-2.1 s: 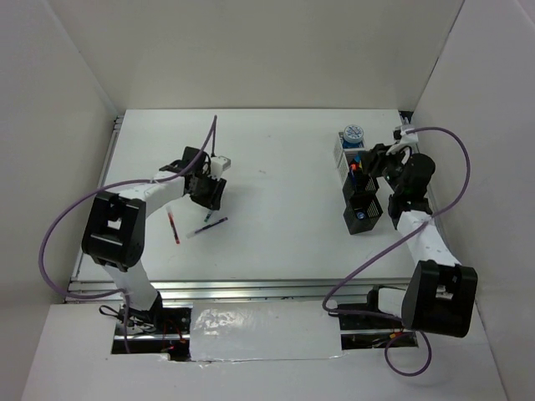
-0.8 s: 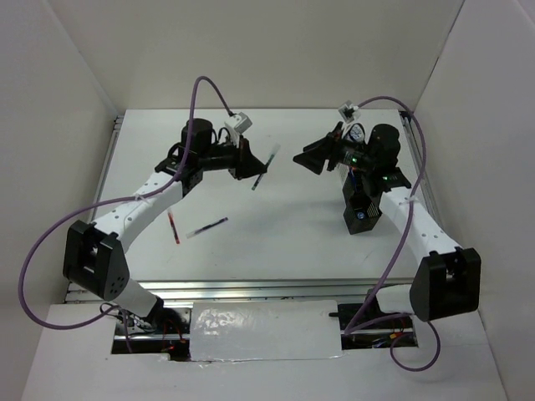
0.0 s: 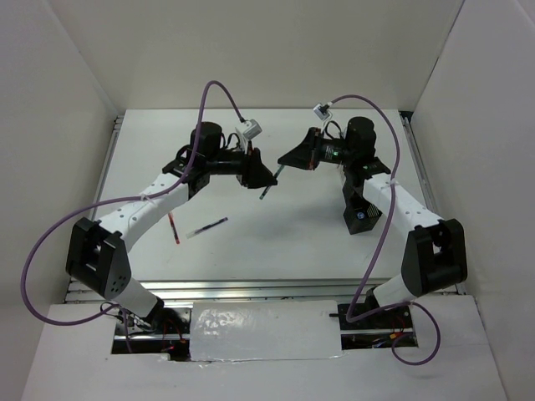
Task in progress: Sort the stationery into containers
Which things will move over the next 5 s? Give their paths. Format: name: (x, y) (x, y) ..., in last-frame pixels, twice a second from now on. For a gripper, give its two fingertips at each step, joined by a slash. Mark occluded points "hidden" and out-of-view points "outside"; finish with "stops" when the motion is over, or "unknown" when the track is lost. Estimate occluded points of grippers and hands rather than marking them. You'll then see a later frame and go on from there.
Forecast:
green pen: (273, 178) (313, 166) (345, 169) (370, 173) (355, 182) hidden (355, 182) stops
dark blue pen: (207, 226) (207, 226) (207, 226) (207, 226) (210, 226) (229, 220) (252, 216) (256, 231) hidden hidden hidden
robot's left gripper: (273, 175)/(278, 182) (225, 171)/(244, 181) (216, 185)/(235, 200) (205, 204)/(221, 218) (205, 221)/(213, 230) (223, 219)/(223, 220) (256, 208)/(257, 208) (260, 225)/(261, 225) (262, 225)/(263, 225) (261, 226)/(266, 222) (215, 185)/(232, 179)
robot's right gripper: (278, 160)/(279, 159) (350, 136)/(352, 136) (381, 146)/(383, 146) (371, 157)/(375, 156) (364, 158)/(370, 156) (351, 149)/(358, 145) (291, 224)/(289, 204) (262, 244)/(254, 232) (255, 246)/(247, 236) (249, 244)/(247, 243) (284, 179)/(285, 177)

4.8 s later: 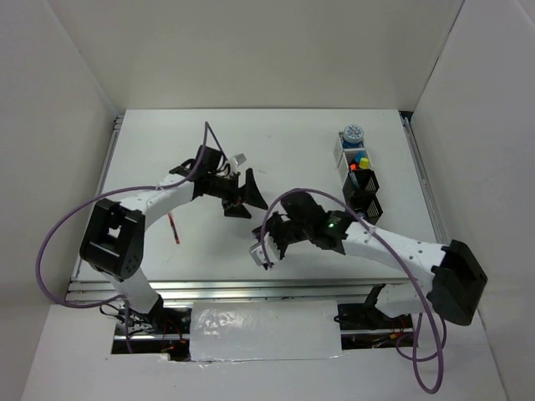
dark blue pen: hidden hidden (371, 153) (367, 170) (364, 187) (364, 187) (364, 187) hidden hidden (364, 187) (364, 187)
red pen: (173, 225) (173, 225) (173, 225) (173, 225) (174, 224) (196, 215) (242, 201) (257, 202) hidden hidden hidden
robot's left gripper: (251, 216)/(267, 207) (197, 183)/(217, 182) (175, 200)/(195, 197) (158, 221)/(179, 213) (163, 230)/(176, 224) (183, 223)/(183, 223) (249, 209)/(249, 209) (253, 208)/(253, 208) (251, 205)/(256, 209) (233, 201)/(246, 207) (235, 201)/(248, 209)
robot's right gripper: (254, 235)/(253, 233) (345, 139)/(346, 138) (373, 139)/(374, 139) (365, 157)/(372, 156) (362, 157)/(372, 156) (337, 149)/(347, 144) (288, 166)/(298, 158) (265, 179)/(272, 175) (263, 182)/(263, 182) (333, 164)/(336, 162) (394, 207)/(394, 207)

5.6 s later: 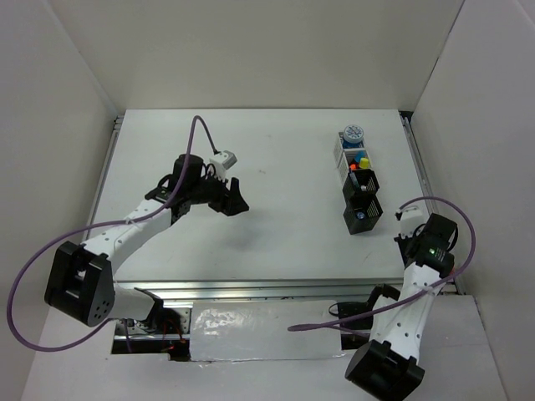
robot's left gripper: (236, 200)/(249, 207) (239, 194)/(252, 202) (246, 196)/(257, 206) (249, 193)/(259, 203) stops
robot's right gripper: (412, 262)/(413, 262) (416, 270)/(420, 268) (449, 264)/(458, 254) (458, 273)/(469, 264) (456, 271)/(466, 262) (454, 272)/(463, 262) (453, 278)/(461, 269) (448, 280)/(458, 271) (444, 292)/(455, 283) (440, 289)/(452, 280) (441, 282)/(453, 272)

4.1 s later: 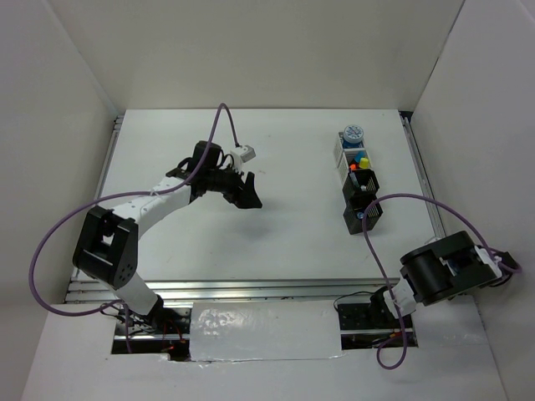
robot's right gripper: (442, 291)/(453, 282) (439, 286)/(450, 277) (446, 282)/(458, 273) (450, 281)/(462, 271) (430, 279)/(442, 269) (402, 264)/(414, 250) (419, 252)/(427, 247) (439, 260)/(451, 262) (455, 270)/(462, 274) (458, 269)/(465, 274) (458, 270)/(466, 275)

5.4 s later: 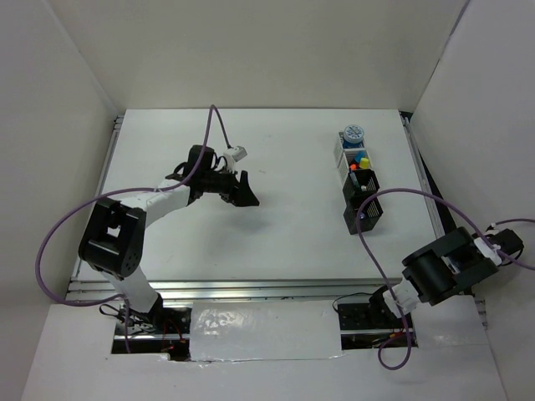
red pen: hidden hidden hidden hidden hidden hidden hidden (413, 227) (407, 197) (389, 158) (379, 165)
robot's left gripper: (249, 197)/(259, 203) (248, 197)/(258, 203) (248, 197)/(258, 203) (247, 197)/(257, 203) (247, 197)/(258, 203) (248, 196)/(258, 202) (245, 197)/(255, 202) (242, 193)/(253, 199) (241, 193)/(251, 198) (235, 191)/(246, 195) (235, 190)/(246, 194)
robot's right gripper: (456, 272)/(464, 277) (452, 272)/(459, 277) (450, 273)/(456, 278) (452, 275)/(455, 277) (450, 274)/(453, 276) (445, 267)/(447, 269) (424, 235)/(427, 236) (417, 210)/(420, 210) (405, 180)/(407, 180) (391, 140)/(393, 140) (382, 143)/(385, 142)

